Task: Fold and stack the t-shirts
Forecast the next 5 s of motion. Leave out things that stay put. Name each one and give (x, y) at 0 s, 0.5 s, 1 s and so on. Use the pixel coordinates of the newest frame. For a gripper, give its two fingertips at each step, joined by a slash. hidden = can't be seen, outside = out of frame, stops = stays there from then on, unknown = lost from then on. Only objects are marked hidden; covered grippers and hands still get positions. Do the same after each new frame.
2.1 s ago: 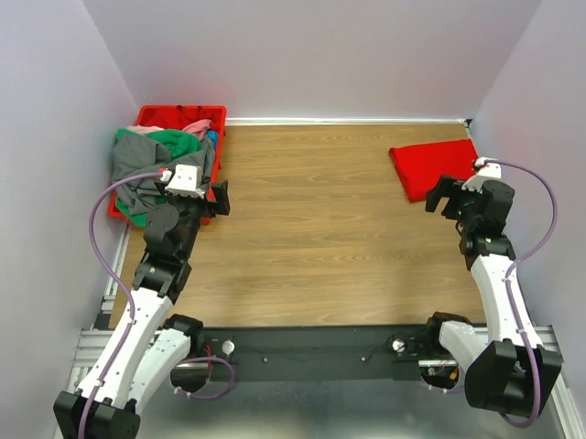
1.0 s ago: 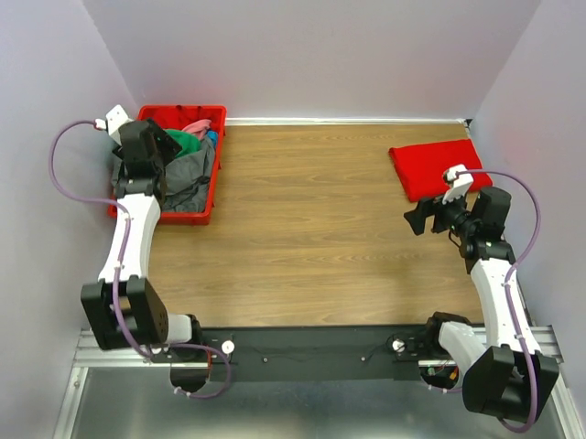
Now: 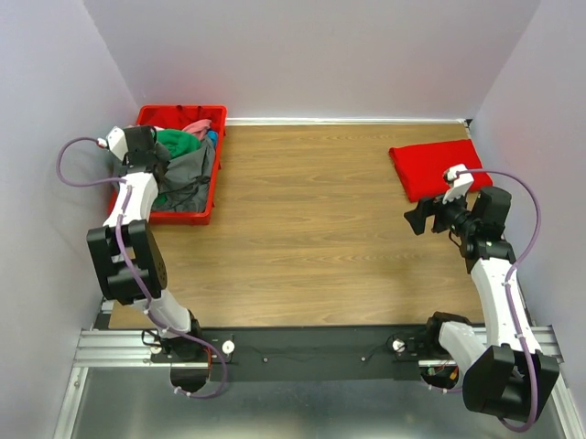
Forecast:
grey t-shirt: (166, 172) (168, 161) (170, 142) (218, 146) (245, 161) (280, 192) (312, 223) (317, 245) stops
robot's left gripper: (157, 171)/(157, 171) (135, 113)/(135, 113) (141, 72)/(141, 72) (180, 65)/(180, 65) (219, 85)/(219, 85) (269, 124)/(269, 124) (319, 169)/(319, 169) (307, 190)/(317, 201) (258, 182)/(282, 196) (238, 189)/(267, 201) (235, 187)/(265, 199)
robot's right gripper: (406, 213)/(433, 204) (406, 214)/(432, 204) (406, 215)/(432, 205) (406, 215)/(432, 206) (406, 215)/(432, 206) (406, 215)/(431, 206) (406, 215)/(431, 206) (406, 215)/(431, 207) (402, 220)/(426, 210) (395, 227)/(416, 214) (392, 232)/(410, 217)

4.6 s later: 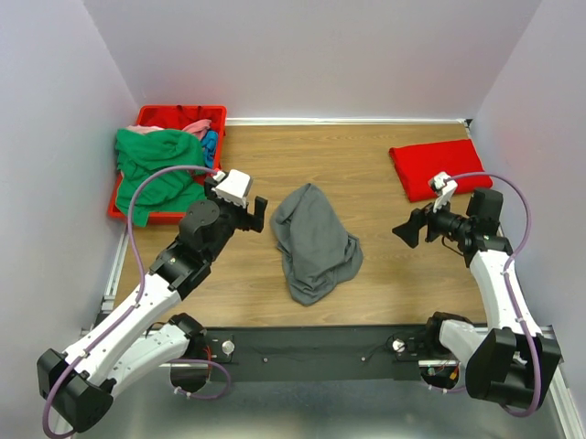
grey t-shirt: (316, 244) (316, 244) (316, 244) (316, 244) (316, 244) (318, 241) (321, 236) (326, 235) (327, 235) (328, 233) (327, 204)
robot's left gripper: (237, 188)/(266, 200) (235, 187)/(265, 199) (238, 188)/(267, 200) (245, 191)/(273, 205) (249, 192)/(276, 207) (250, 193)/(276, 207) (255, 196)/(280, 210) (266, 218)/(286, 222) (271, 224)/(288, 225) (283, 216)/(284, 216) (268, 182)/(268, 182)
robot's right gripper: (394, 228)/(414, 214) (392, 232)/(410, 218) (387, 236)/(403, 222) (350, 237)/(360, 220) (337, 244)/(344, 235) (340, 239)/(340, 239) (344, 213)/(344, 213) (354, 210)/(354, 210) (358, 213)/(358, 213) (359, 212)/(359, 212) (368, 175)/(368, 175)

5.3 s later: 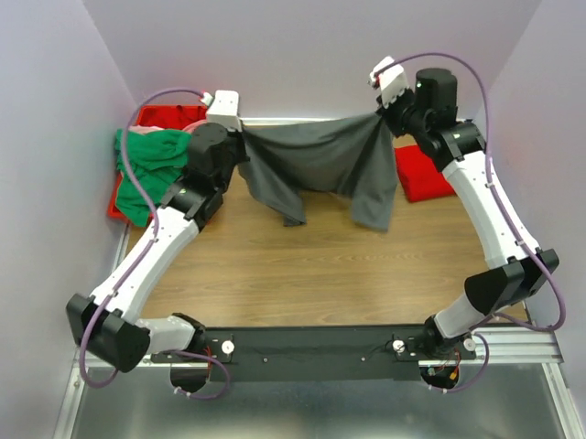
grey t-shirt: (324, 164) (307, 141) (318, 167) (306, 137) (315, 179) (326, 220) stops
robot's left gripper: (240, 132)/(240, 132) (217, 104)/(217, 104) (211, 103)/(211, 103) (226, 81)/(226, 81) (265, 204)/(265, 204) (244, 221)/(262, 231) (240, 186)/(262, 196) (239, 194)/(262, 204) (233, 191)/(256, 200) stops
robot's right gripper: (387, 113)/(387, 113) (404, 97)/(404, 97) (408, 101)/(408, 101) (397, 85)/(397, 85) (395, 217)/(396, 216) (390, 245)/(403, 217) (383, 222)/(401, 208) (370, 210)/(382, 203) (354, 205)/(362, 199) (353, 204)/(361, 198) (354, 204)/(355, 203)

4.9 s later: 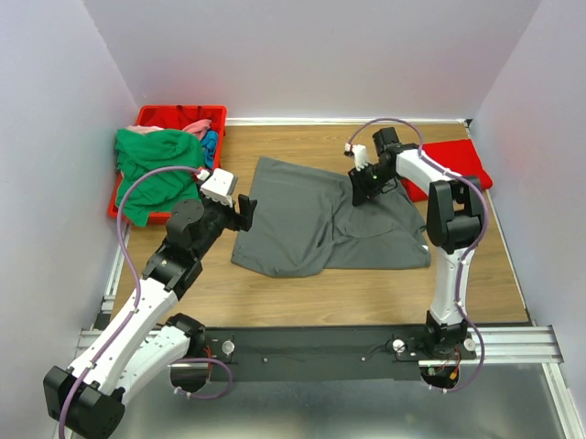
robot's left gripper: (233, 191)/(256, 200) (233, 191)/(256, 200) (232, 191)/(255, 200) (232, 190)/(255, 199) (231, 190)/(255, 199) (231, 190)/(255, 199) (227, 181)/(252, 188) (243, 158)/(265, 162) (250, 157)/(268, 161) stops
robot's right gripper: (352, 205)/(357, 202) (358, 205)/(358, 205) (373, 240)/(373, 240) (373, 281)/(373, 281) (377, 288)/(377, 278) (379, 238)/(384, 229) (385, 220)/(391, 214) stops

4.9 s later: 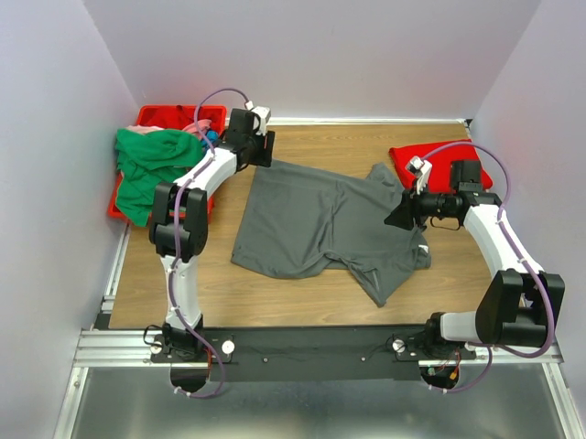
grey t-shirt: (331, 225) (331, 225) (331, 225) (324, 229) (318, 230) stops
robot's left gripper: (253, 156)/(270, 159) (253, 172)/(267, 174) (255, 180)/(263, 181) (250, 190)/(250, 190) (231, 193)/(231, 193) (219, 170)/(233, 171) (225, 198)/(243, 201) (241, 236)/(255, 230) (259, 268)/(276, 263) (258, 278)/(273, 269) (257, 285)/(271, 275)
robot's right gripper: (385, 220)/(391, 214) (385, 220)/(391, 213) (388, 219)/(395, 212) (391, 217)/(398, 211) (392, 217)/(398, 211) (392, 219)/(398, 213) (391, 231)/(398, 224) (362, 282)/(363, 271) (357, 277)/(359, 264) (361, 274)/(365, 261) (365, 274)/(369, 261)

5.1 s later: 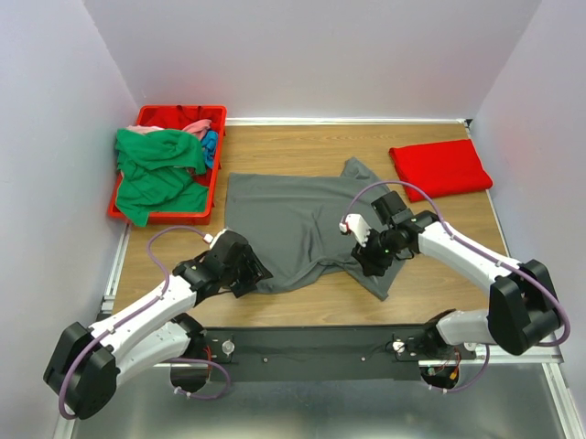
robot's left gripper: (257, 285)/(271, 275) (254, 288)/(268, 278) (250, 291)/(265, 281) (258, 281)/(258, 281) (262, 273)/(262, 273) (264, 273)/(264, 273) (265, 272)/(265, 272) (266, 271)/(266, 271) (266, 272)/(266, 272) (259, 287)/(269, 282) (265, 283)/(265, 283)

